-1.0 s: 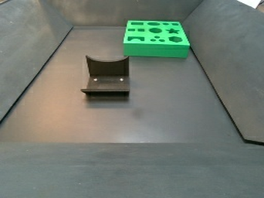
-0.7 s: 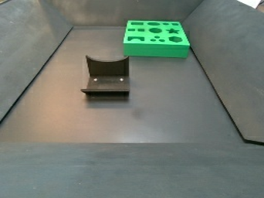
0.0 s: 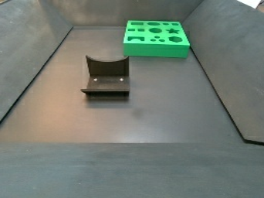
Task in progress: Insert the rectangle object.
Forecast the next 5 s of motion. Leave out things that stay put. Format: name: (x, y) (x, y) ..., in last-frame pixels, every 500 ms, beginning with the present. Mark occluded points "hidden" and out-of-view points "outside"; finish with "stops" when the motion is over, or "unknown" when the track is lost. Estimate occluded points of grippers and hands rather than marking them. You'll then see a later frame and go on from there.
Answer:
yellow rectangular peg: hidden hidden hidden (142, 7) (141, 9) (137, 11) (138, 12) (139, 12) (137, 12) (135, 12) (133, 12)

